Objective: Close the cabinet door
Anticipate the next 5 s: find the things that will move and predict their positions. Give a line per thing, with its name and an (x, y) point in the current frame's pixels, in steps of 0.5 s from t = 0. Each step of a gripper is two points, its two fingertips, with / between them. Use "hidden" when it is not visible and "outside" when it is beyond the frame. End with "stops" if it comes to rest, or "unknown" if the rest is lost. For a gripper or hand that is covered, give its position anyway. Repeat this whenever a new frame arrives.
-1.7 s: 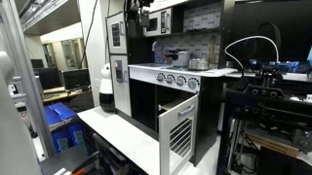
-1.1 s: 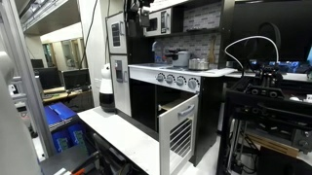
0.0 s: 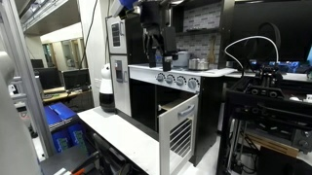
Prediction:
grey cabinet door with slatted window: (180, 138) (180, 138) (180, 138) (180, 138) (180, 138) (180, 138) (179, 138) (177, 137) (172, 135) (170, 132) (169, 128)
gripper: (168, 71)/(154, 67) (167, 89)/(153, 83) (169, 100)/(154, 93) (169, 108)/(154, 100) (170, 106)/(155, 99) (177, 110)/(161, 101) (176, 119)/(161, 110) (171, 117)/(157, 107) (163, 112)/(150, 103) (160, 110)/(147, 101) (158, 108)/(144, 101)

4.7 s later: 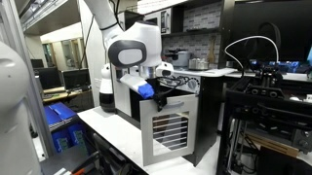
grey cabinet door with slatted window: (169, 130) (169, 126) (170, 123) (171, 121) stops
gripper: (159, 110)/(146, 102) (157, 106)/(144, 100) (157, 102)/(144, 97) (157, 101)/(145, 96) (157, 101)/(145, 96) (157, 101)/(145, 96) (157, 100)/(144, 95) (155, 91)/(143, 86) (148, 86)/(136, 82) (140, 94)/(126, 89) (151, 106)/(137, 101)

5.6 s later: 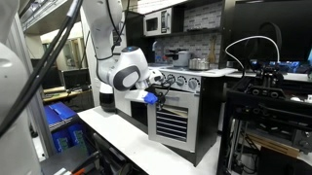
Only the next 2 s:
gripper: (160, 106)/(147, 105) (168, 97)/(155, 96) (158, 98)/(145, 95) (148, 90)/(135, 87) (151, 76)/(137, 73)

